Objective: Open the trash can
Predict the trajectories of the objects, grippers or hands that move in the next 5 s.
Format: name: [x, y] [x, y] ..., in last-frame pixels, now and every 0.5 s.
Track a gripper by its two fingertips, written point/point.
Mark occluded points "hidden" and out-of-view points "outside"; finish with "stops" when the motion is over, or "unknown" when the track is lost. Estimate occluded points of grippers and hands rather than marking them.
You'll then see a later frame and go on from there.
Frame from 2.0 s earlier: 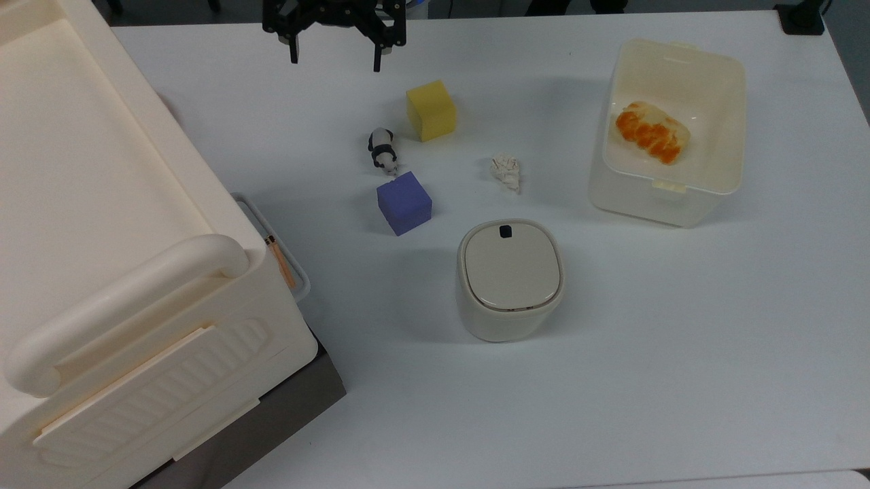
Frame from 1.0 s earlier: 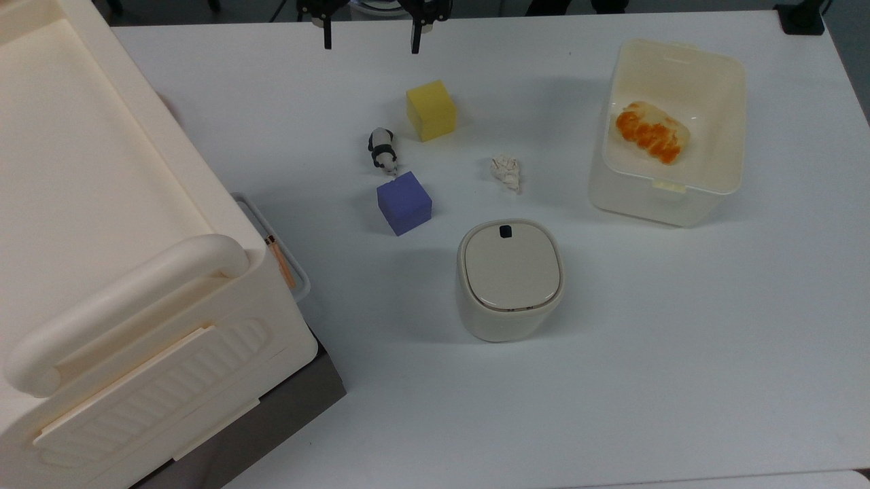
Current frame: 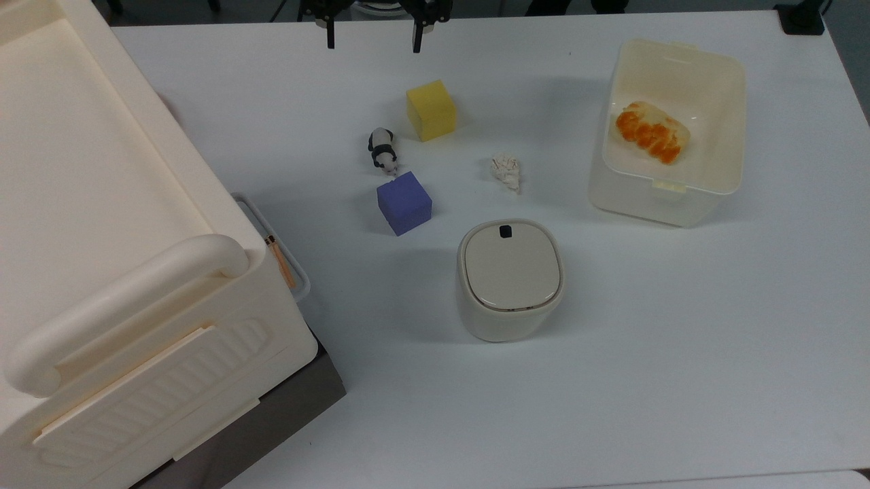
gripper: [338, 45]/[414, 50] [338, 46]/[414, 50] [339, 49]/[414, 54] [340, 53]/[413, 57] [339, 47]/[409, 51] [367, 53]/[373, 53] [375, 61]/[376, 61] [400, 123]/[401, 123] [448, 184]/[449, 183] [485, 180]/[486, 180] [495, 219]/[496, 219]

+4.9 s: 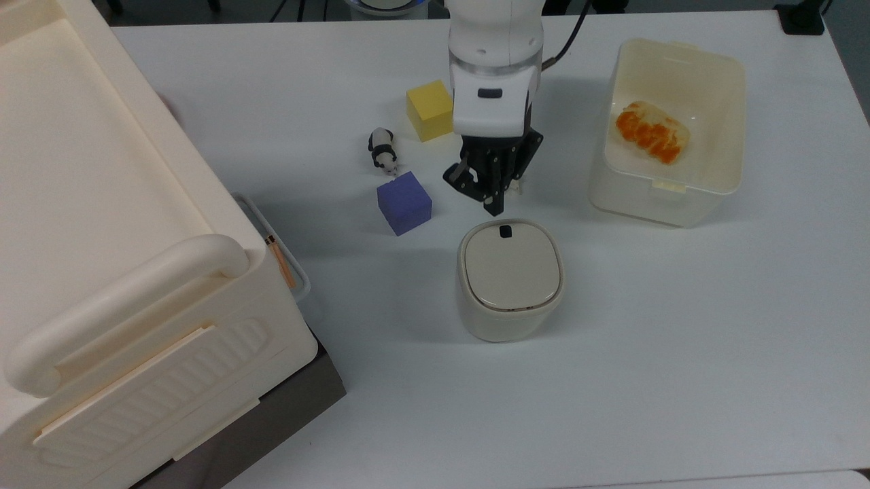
gripper: [494, 210]/[494, 210] [495, 223]/[496, 223] [505, 222]/[506, 222] [510, 231]/[511, 230] [509, 235]/[509, 235] [508, 239]/[508, 239] [508, 239]/[508, 239] [518, 240]/[518, 240] [501, 208]/[502, 208] [396, 78]/[397, 78] [363, 40]/[364, 40]

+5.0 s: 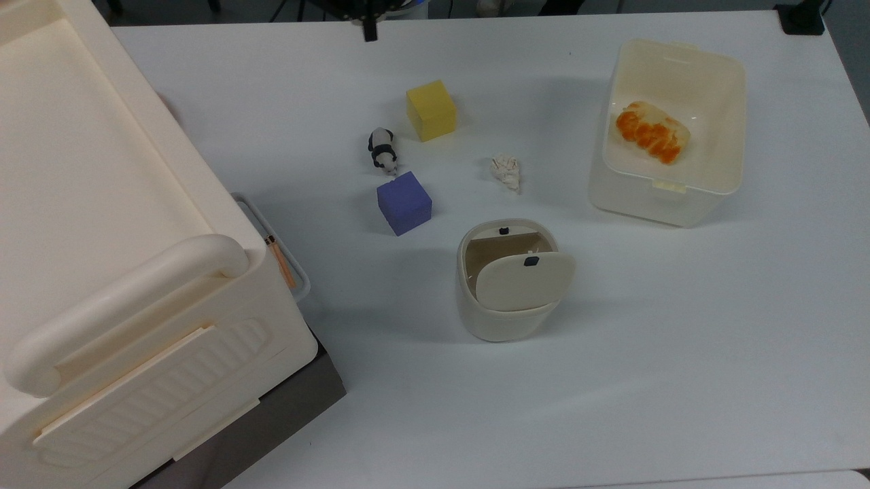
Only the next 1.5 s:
gripper: [369, 38]/[370, 38] [417, 29]/[424, 27] [375, 24]/[434, 17] [348, 23]/[425, 20]

